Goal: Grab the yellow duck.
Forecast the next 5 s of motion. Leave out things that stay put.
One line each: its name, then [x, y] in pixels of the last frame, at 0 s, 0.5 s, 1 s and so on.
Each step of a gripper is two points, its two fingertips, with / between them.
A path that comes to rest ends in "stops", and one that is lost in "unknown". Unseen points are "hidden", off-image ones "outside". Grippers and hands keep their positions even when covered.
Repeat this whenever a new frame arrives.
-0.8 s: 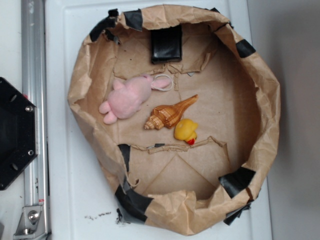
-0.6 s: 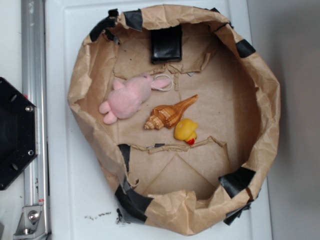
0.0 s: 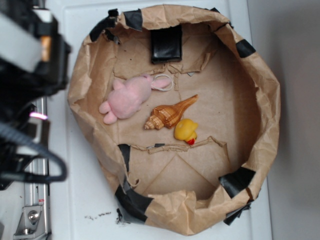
yellow rubber duck: [186, 131] [186, 131] [186, 131] [186, 131] [186, 131] [186, 131] [187, 133] [189, 138] [192, 141] [196, 143] [193, 150]
black robot gripper: [34, 120]/[54, 75] [120, 107]/[158, 82] [162, 112]/[198, 90] [165, 115]/[200, 95] [164, 121]/[200, 101] [168, 123]/[204, 104] [172, 129]/[208, 110] [174, 139]/[211, 121] [172, 143]/[209, 127] [178, 146]/[213, 130] [182, 175]/[218, 160]

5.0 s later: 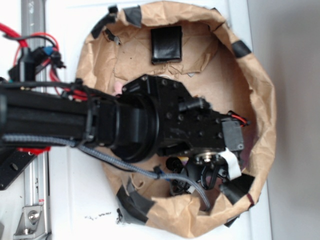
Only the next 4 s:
yellow rubber duck: [193, 150] [203, 123] [209, 106] hidden hidden hidden hidden hidden hidden
black robot gripper: [182, 175]/[218, 160] [172, 175]/[210, 159] [165, 165]/[206, 148] [166, 147]/[206, 129] [174, 144]/[212, 127] [182, 128]/[218, 111] [187, 119]/[219, 102] [188, 118]/[215, 103] [189, 118]/[210, 104]

